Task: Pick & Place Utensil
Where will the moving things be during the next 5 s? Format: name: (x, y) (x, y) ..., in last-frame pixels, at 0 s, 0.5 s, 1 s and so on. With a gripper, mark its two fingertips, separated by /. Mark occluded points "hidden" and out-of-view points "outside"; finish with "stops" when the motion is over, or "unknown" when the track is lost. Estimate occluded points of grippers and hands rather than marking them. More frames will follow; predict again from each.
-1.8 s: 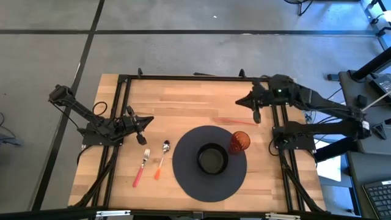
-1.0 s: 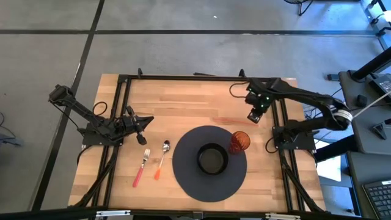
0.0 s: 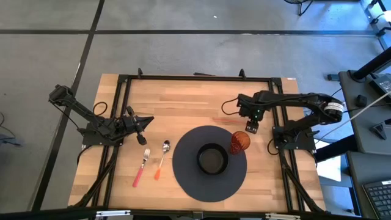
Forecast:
pink straw: (236, 122) (236, 122) (236, 122) (236, 119) (236, 96) (235, 103) (233, 109) (239, 112) (247, 109) (252, 111) (250, 118)
robot's right gripper: (249, 126)/(252, 120) (243, 124)/(246, 118) (245, 126)/(247, 121) (245, 117)/(245, 116) (246, 99)/(246, 99) (249, 93)/(249, 93) (243, 97)/(243, 97) (250, 98)/(250, 98) (257, 97)/(257, 97) (259, 101)/(259, 101) (258, 106)/(258, 106)

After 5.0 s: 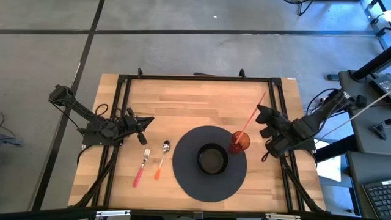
pink straw: (250, 118) (250, 121) (242, 130) stops
robot's right gripper: (258, 106)/(258, 106) (253, 112)/(253, 112) (255, 111)/(253, 111) (260, 102)/(261, 99) (260, 98)/(260, 97) (220, 82)/(220, 82) (218, 84)/(218, 84) (243, 95)/(243, 95) (254, 110)/(254, 110) (251, 117)/(251, 117) (251, 126)/(251, 126)

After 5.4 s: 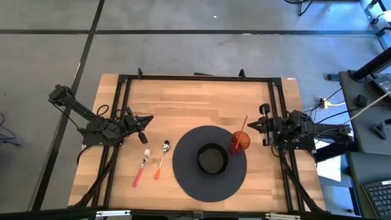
robot's left gripper: (153, 117)/(153, 117) (154, 117)/(154, 118) (155, 120)/(155, 120) (157, 125)/(157, 126) (164, 136)/(164, 137) (168, 157)/(168, 157) (166, 157)/(169, 161) (161, 156)/(166, 161) (159, 155)/(164, 160) (160, 156)/(162, 159) (162, 158)/(162, 158)
robot's right gripper: (248, 125)/(248, 125) (246, 117)/(246, 117) stops

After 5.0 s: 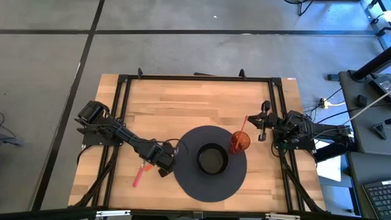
orange-handled spoon: (162, 159) (163, 155) (174, 151) (196, 141) (201, 141) (206, 142) (209, 144) (209, 148) (210, 149) (210, 153) (211, 155)
robot's left gripper: (162, 158)/(162, 158) (165, 154)/(165, 154) (177, 151)/(177, 151) (197, 140)/(197, 140) (208, 145)/(208, 145) (211, 142)/(211, 142) (210, 148)/(210, 148) (210, 146)/(210, 146) (209, 148)/(209, 148) (210, 146)/(207, 146) (201, 140)/(199, 141)

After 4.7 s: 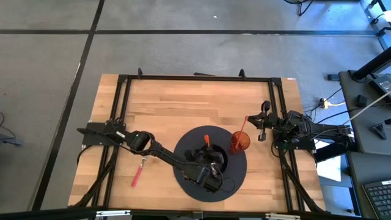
robot's left gripper: (211, 144)/(208, 144) (189, 140)/(189, 142) (173, 133)/(173, 133) (167, 124)/(167, 124) (158, 117)/(158, 117) (159, 121)/(159, 121) (159, 122)/(159, 122) (161, 125)/(161, 125) (164, 146)/(164, 146) (145, 159)/(146, 159) (139, 159)/(142, 162)

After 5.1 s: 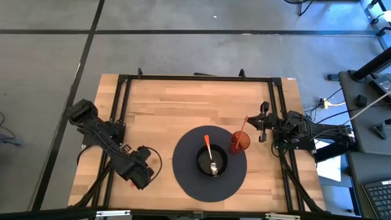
pink-handled fork: (140, 167) (140, 167) (140, 167) hidden hidden hidden hidden (203, 153) (205, 157) hidden hidden
robot's left gripper: (139, 159)/(143, 163) (141, 163)/(147, 170) (139, 164)/(144, 170) (141, 166)/(142, 168) (143, 161)/(144, 162) (163, 158)/(163, 159) (196, 152)/(195, 153) (202, 151)/(201, 152) (209, 161)/(209, 162) stops

